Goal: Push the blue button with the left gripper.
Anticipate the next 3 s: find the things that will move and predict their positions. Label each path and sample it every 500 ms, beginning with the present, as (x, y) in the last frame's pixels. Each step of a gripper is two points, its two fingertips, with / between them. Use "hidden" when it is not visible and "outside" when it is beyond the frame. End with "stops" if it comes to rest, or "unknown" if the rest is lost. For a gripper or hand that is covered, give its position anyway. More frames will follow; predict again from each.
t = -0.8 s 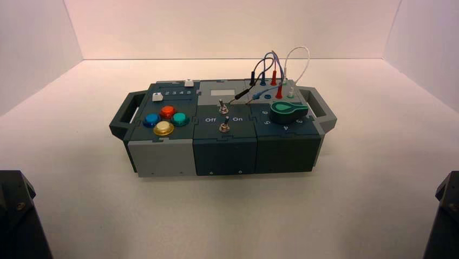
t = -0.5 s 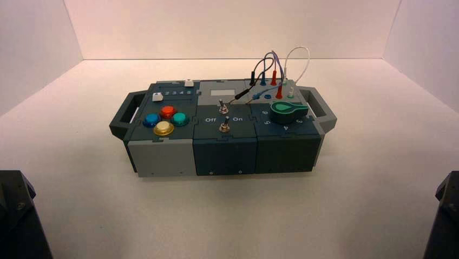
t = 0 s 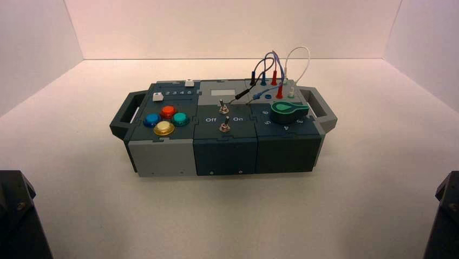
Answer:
robot's left gripper: outside (79, 16)/(79, 16) (126, 70)/(126, 70) (135, 90)/(135, 90) (146, 107)/(146, 107) (151, 118)/(151, 118) (150, 104)/(150, 104)
robot's right gripper: outside outside outside (351, 15)/(351, 15) (343, 19)/(343, 19) (346, 6)/(347, 6) outside

